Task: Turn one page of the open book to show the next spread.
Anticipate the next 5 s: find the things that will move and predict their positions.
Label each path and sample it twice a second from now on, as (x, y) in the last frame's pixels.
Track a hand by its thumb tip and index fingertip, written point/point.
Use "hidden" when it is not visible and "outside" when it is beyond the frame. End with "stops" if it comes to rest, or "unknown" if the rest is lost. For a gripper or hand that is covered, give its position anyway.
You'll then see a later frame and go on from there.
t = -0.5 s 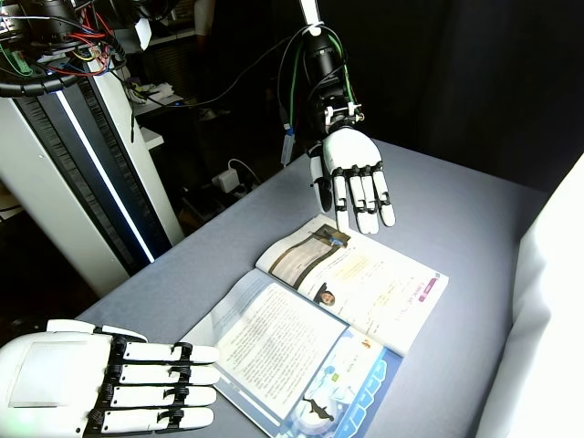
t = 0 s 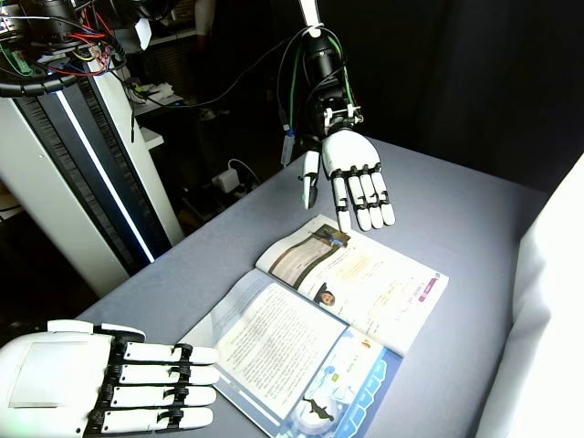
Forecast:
printed book page: (292, 358) (292, 358) (292, 358) (292, 357) (295, 355) (308, 348) (326, 330) (347, 306) (356, 288) (357, 274) (357, 275)
left robot hand: (144, 338)/(216, 355) (146, 331)/(216, 352) (149, 325)/(215, 348) (152, 320)/(215, 345) (161, 319)/(223, 341) (184, 316)/(244, 329) (220, 301)/(274, 305) (253, 260)/(305, 255) (277, 219)/(317, 207) (294, 179)/(317, 162) (262, 163)/(306, 139)
right robot hand: (308, 208)/(346, 231) (312, 207)/(352, 228) (317, 206)/(358, 225) (321, 205)/(362, 222) (322, 204)/(364, 220) (323, 202)/(366, 215) (327, 198)/(370, 210) (331, 193)/(374, 203) (339, 187)/(386, 193) (348, 180)/(402, 181) (342, 182)/(395, 186)

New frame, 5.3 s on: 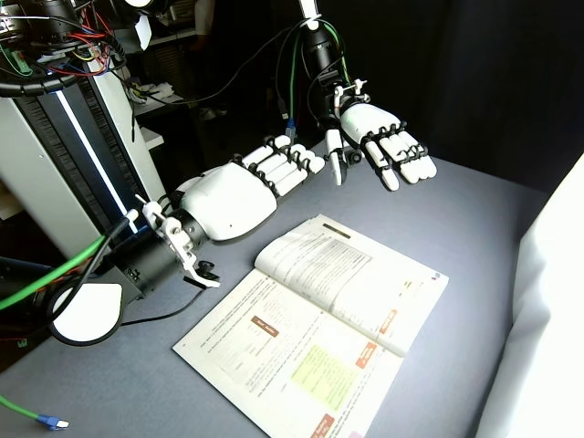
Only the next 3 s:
left robot hand: (239, 168)/(288, 141) (216, 217)/(270, 211) (192, 265)/(252, 282) (169, 314)/(235, 352) (155, 315)/(216, 349) (140, 312)/(196, 339) (128, 296)/(177, 310)
right robot hand: (339, 183)/(393, 189) (329, 183)/(384, 189) (318, 183)/(374, 189) (308, 183)/(365, 189) (312, 183)/(368, 185) (317, 182)/(370, 180) (322, 179)/(370, 171)

